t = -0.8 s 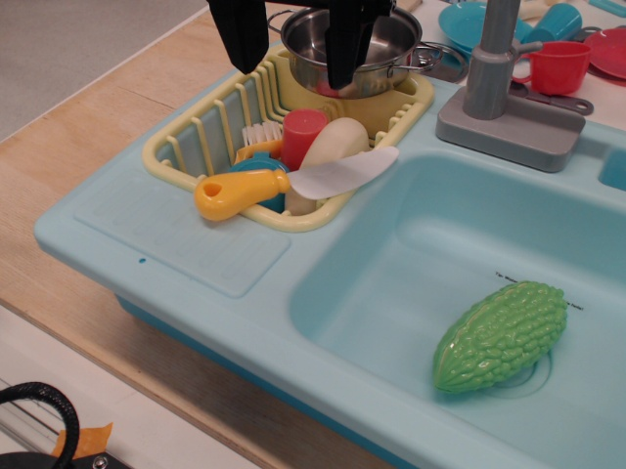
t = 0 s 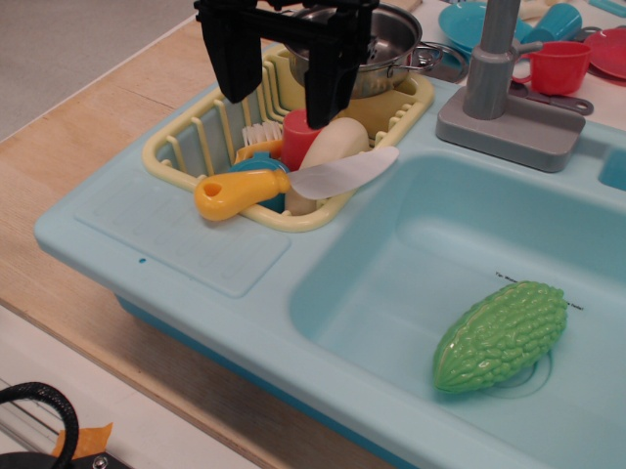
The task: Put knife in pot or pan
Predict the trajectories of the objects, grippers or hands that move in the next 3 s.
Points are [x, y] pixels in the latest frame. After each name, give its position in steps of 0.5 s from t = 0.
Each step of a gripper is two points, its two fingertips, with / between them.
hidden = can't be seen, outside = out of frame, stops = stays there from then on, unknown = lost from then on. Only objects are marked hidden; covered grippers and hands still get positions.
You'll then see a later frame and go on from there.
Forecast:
toy knife with yellow handle: [292, 183] [292, 183] [292, 183] [291, 184] [284, 178] [284, 75] [284, 14]
black robot gripper: [236, 102]/[318, 127] [209, 143]/[274, 170] [208, 175]/[259, 201] [222, 189]/[255, 214] [222, 186]/[247, 208] [219, 82]/[245, 106] [217, 20]/[244, 44]

